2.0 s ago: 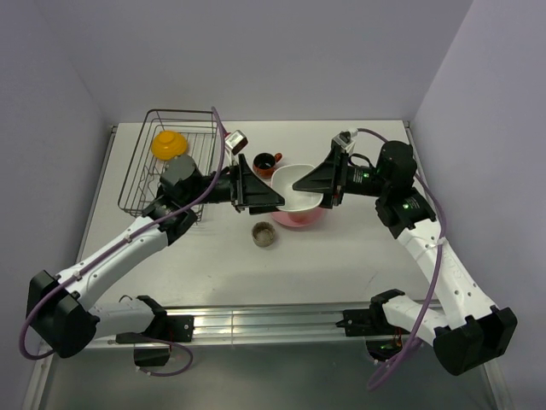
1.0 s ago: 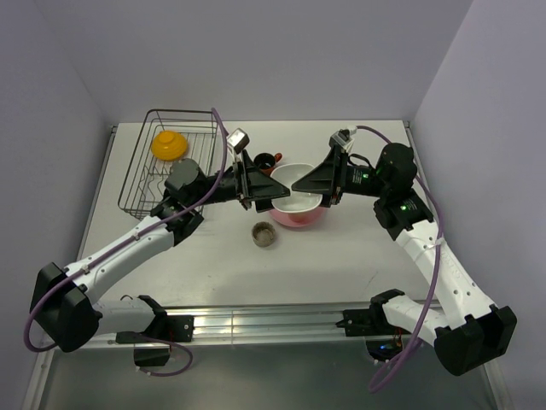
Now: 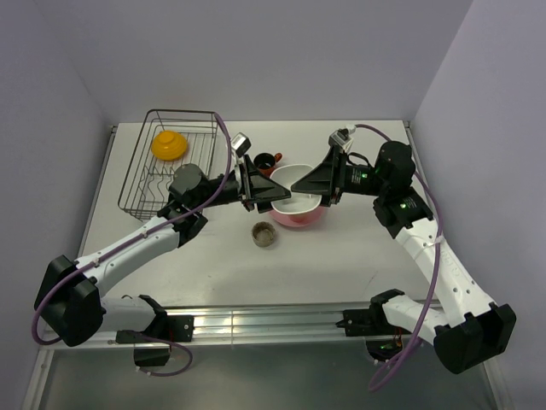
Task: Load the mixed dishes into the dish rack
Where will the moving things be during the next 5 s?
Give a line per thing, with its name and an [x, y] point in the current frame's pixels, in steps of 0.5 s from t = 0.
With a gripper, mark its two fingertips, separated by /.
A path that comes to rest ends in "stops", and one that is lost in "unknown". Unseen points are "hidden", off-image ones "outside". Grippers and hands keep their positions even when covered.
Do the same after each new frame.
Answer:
green bowl with white interior: [295, 190] [290, 192] [284, 194] [268, 186] [229, 166] [184, 145] hidden hidden hidden hidden hidden
robot's left gripper: [292, 200]/[291, 193] [292, 204]/[292, 199] [291, 202]/[293, 198] [278, 204]/[283, 201] [225, 179]/[232, 176] [170, 141]/[178, 140] [152, 122]/[160, 123] [164, 115]/[170, 118] [168, 123]/[174, 126] [173, 136]/[179, 139] [180, 135]/[186, 138]
robot's right gripper: [291, 187]/[291, 195] [289, 187]/[291, 199] [289, 186]/[296, 196] [293, 182]/[306, 192] [310, 177]/[328, 186] [315, 204]/[334, 214] [319, 215]/[338, 226] [319, 221]/[339, 233] [320, 225]/[340, 237] stops

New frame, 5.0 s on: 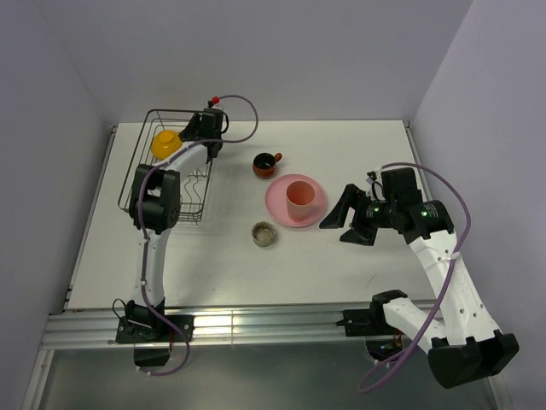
orange-yellow bowl: [169, 145] [170, 145] [174, 144] [177, 143] [177, 143] [178, 143] [179, 144] stops
robot's left gripper: [181, 135]/[187, 138] [185, 138]/[191, 141] [182, 135]/[196, 142] [185, 134]/[202, 142] [183, 137]/[202, 145] [188, 143]/[209, 151] [195, 148]/[215, 154] [202, 150]/[222, 156] [202, 152]/[222, 157] [197, 152]/[217, 154] [197, 149]/[216, 150]
robot's right gripper: [321, 225]/[340, 238] [321, 226]/[340, 238] [321, 225]/[340, 238] [320, 225]/[339, 237] [320, 225]/[338, 237] [319, 221]/[336, 234] [318, 220]/[335, 235] [318, 220]/[335, 234] [317, 218]/[333, 232] [312, 217]/[329, 232] [312, 217]/[329, 231]

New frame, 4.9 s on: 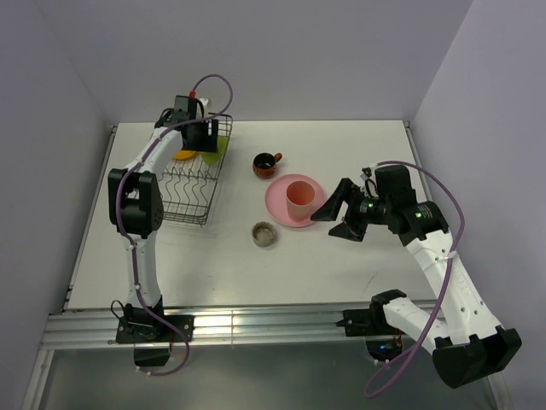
robot's left gripper: [197, 149]/[216, 150] [201, 151]/[220, 151] [202, 151]/[220, 152] [192, 139]/[209, 138] [200, 137]/[216, 135] [199, 137]/[218, 133] [204, 138]/[222, 133] [207, 137]/[224, 132] [211, 140]/[227, 136] [211, 139]/[226, 136] [205, 136]/[215, 135]

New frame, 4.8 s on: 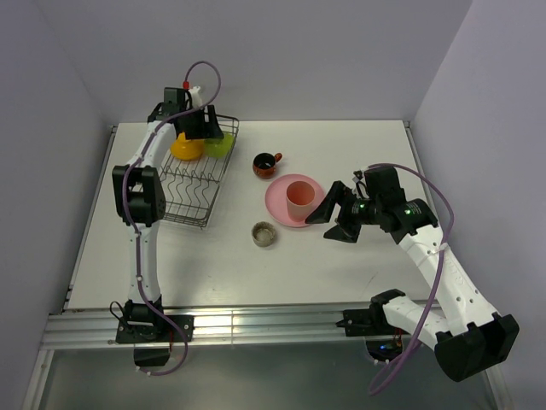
robot's left gripper: [206, 137]/[222, 136] [199, 136]/[216, 135] [223, 118]/[241, 118] [246, 149]/[259, 147] [256, 171]/[270, 167] [256, 180]/[269, 172] [250, 174]/[261, 166] [252, 173]/[262, 165] [251, 174]/[260, 168] [256, 173]/[257, 173] [253, 170]/[254, 170]
robot's right gripper: [307, 220]/[324, 234] [305, 220]/[322, 234] [306, 216]/[323, 230] [313, 215]/[329, 227] [318, 220]/[333, 232] [321, 221]/[336, 233] [321, 221]/[337, 233] stops

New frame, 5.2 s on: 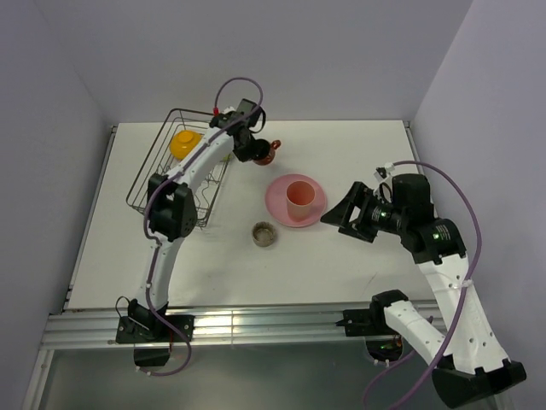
red-brown mug: [264, 152] [264, 148] [275, 188] [279, 198] [283, 204] [287, 207] [288, 209] [288, 211] [291, 210] [300, 193] [296, 183]
robot's left gripper: [251, 158]/[251, 157] [252, 162]/[252, 161] [265, 200]/[266, 199] [270, 212]/[271, 211] [276, 217]/[276, 216] [280, 219]/[280, 218] [281, 220]/[281, 219] [280, 224]/[280, 223] [274, 223]/[285, 206] [249, 195]/[268, 182] [264, 202]/[294, 211]
robot's right gripper: [322, 217]/[339, 228] [323, 203]/[340, 208] [305, 198]/[319, 196] [292, 192]/[304, 185] [282, 195]/[291, 186] [281, 192]/[287, 186] [281, 195]/[291, 185] [285, 193]/[287, 191] [289, 192]/[291, 191] [304, 167]/[307, 167] [301, 165]/[305, 166]

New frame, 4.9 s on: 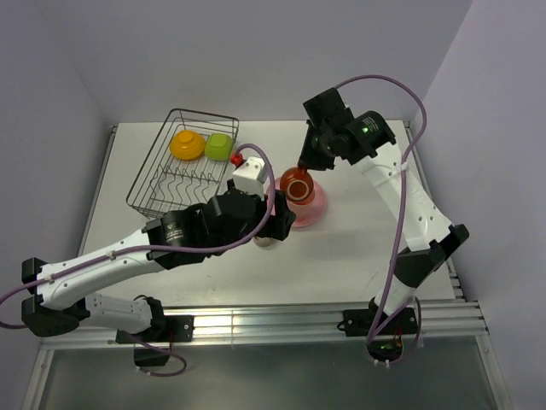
red-brown mug: [297, 184] [292, 182] hidden hidden [282, 179] [282, 179] [282, 182] [282, 184] [282, 184] [277, 184] [272, 181]
robot's left gripper: [265, 204]/[294, 212] [273, 181]/[308, 195] [278, 176]/[313, 191] [273, 176]/[308, 191] [269, 174]/[303, 188] [268, 175]/[302, 189] [267, 181]/[300, 194] [268, 183]/[297, 194] [267, 183]/[296, 195] [262, 183]/[292, 195] [259, 179]/[289, 189]
robot's right gripper: [301, 164]/[305, 165] [297, 156]/[301, 157] [296, 156]/[299, 158] [294, 157]/[298, 159] [292, 159]/[296, 161] [291, 165]/[294, 167] [291, 167]/[294, 169] [291, 168]/[294, 169] [290, 169]/[294, 171] [285, 169]/[290, 171] [274, 162]/[302, 176]

